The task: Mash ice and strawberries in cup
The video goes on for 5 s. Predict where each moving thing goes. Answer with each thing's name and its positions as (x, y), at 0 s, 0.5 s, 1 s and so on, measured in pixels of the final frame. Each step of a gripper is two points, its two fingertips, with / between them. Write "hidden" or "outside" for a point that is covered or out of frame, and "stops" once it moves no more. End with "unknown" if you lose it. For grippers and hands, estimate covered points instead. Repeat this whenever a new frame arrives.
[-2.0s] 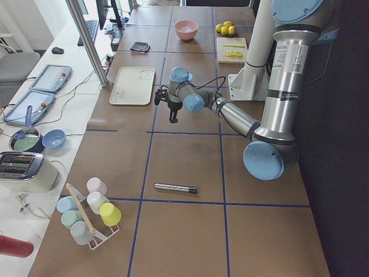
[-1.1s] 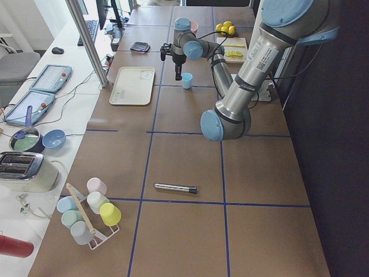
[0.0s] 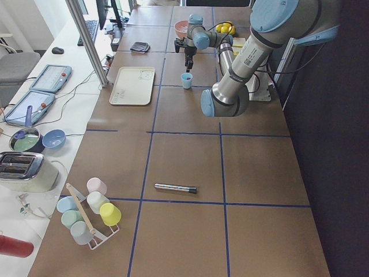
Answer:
steel muddler with black tip: (175, 188) (175, 188) (175, 188) (175, 188) (175, 188) (175, 188) (175, 188) (175, 188) (176, 188) (175, 184) (172, 178)
robot's left gripper: (188, 72)/(187, 67) (189, 73)/(187, 64) (181, 89)/(183, 79) (160, 123)/(167, 111) (156, 167)/(165, 151) (159, 184)/(165, 166) (160, 193)/(165, 175) (164, 194)/(169, 178) (163, 194)/(168, 179) (164, 187)/(165, 182) (155, 162)/(158, 157)

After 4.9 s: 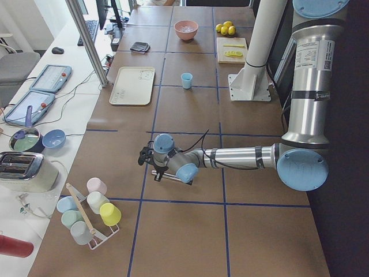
steel muddler with black tip: (172, 178) hidden hidden hidden (186, 44) (186, 48) (187, 52) (188, 56) (188, 60) stops
robot's left gripper: (159, 172)/(160, 167) (143, 122)/(147, 119) (150, 84)/(155, 82) (168, 47)/(173, 46) (182, 35)/(186, 34) (188, 38)/(193, 38) (187, 45)/(191, 45) (186, 48)/(190, 48) (188, 51)/(192, 51) (188, 58)/(192, 58) (187, 53)/(191, 53)

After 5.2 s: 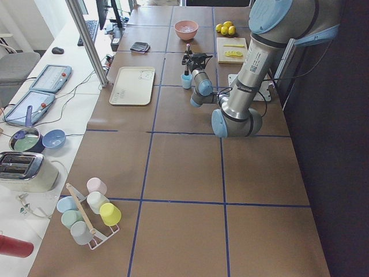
steel muddler with black tip: (187, 60) (185, 64) (183, 68) (181, 71) (176, 85) (168, 100) (159, 114) (155, 129) (164, 145) (171, 163) (175, 181)
robot's left gripper: (186, 50)/(190, 50) (179, 45)/(183, 45) (177, 51)/(181, 50) (174, 62)/(178, 61) (168, 77)/(172, 77) (160, 94)/(164, 95) (147, 109)/(152, 109) (141, 128)/(145, 127) (149, 150)/(153, 147) (162, 167)/(164, 163) (161, 187)/(162, 182)

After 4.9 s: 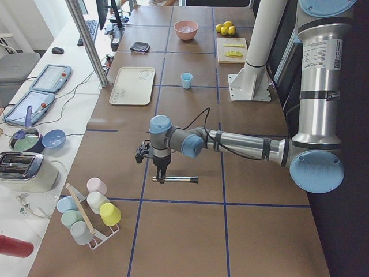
steel muddler with black tip: (175, 179) (175, 186) (176, 190) (177, 191) stops
robot's left gripper: (163, 182)/(164, 177) (162, 192)/(162, 187) (165, 193)/(166, 188) (165, 195)/(168, 182) (163, 189)/(169, 172) (155, 206)/(163, 187) (158, 205)/(164, 184) (157, 205)/(163, 184) (159, 206)/(165, 185) stops

